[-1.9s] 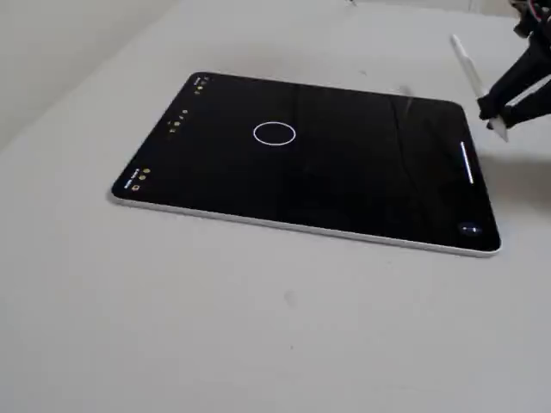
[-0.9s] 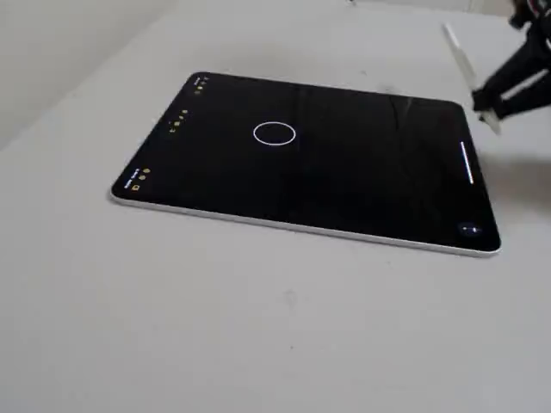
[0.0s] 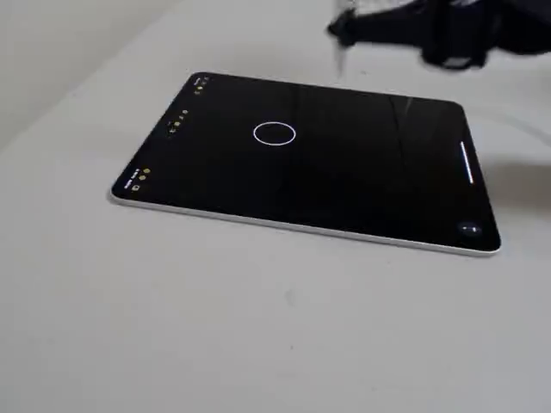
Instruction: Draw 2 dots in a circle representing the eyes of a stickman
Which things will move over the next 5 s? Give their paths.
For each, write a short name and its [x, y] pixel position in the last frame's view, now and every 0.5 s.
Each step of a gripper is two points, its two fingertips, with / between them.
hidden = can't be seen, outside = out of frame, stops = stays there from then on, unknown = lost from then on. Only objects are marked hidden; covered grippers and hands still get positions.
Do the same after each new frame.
white stylus: [340, 10] [269, 43] [251, 57] [250, 64] [246, 66] [244, 66] [247, 41] [248, 39] [249, 45] [250, 50] [251, 57]
black robot gripper: [332, 31]/[341, 21] [266, 78]/[279, 61] [252, 99]/[264, 81] [253, 107]/[261, 88] [249, 108]/[257, 88] [247, 108]/[255, 88] [246, 77]/[258, 64] [249, 76]/[261, 63] [253, 86]/[263, 69] [254, 93]/[264, 75] [255, 100]/[266, 82]

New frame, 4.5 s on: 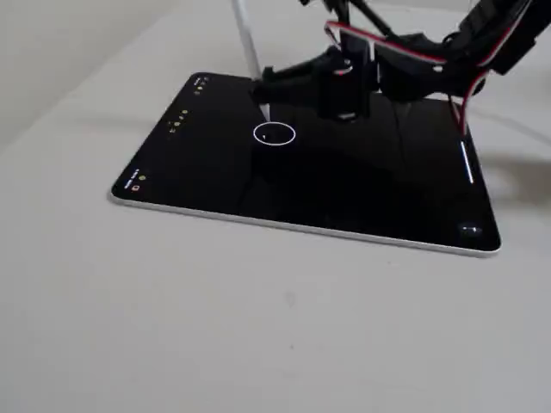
white stylus: [250, 50] [251, 57] [251, 59] hidden hidden hidden hidden hidden [482, 79] [482, 82] [483, 83]
black robot gripper: [254, 93]/[264, 75] [255, 100]/[266, 82] [255, 101]/[266, 83] outside outside outside outside outside [480, 97]/[488, 115] [480, 100]/[489, 117] [480, 102]/[489, 120]

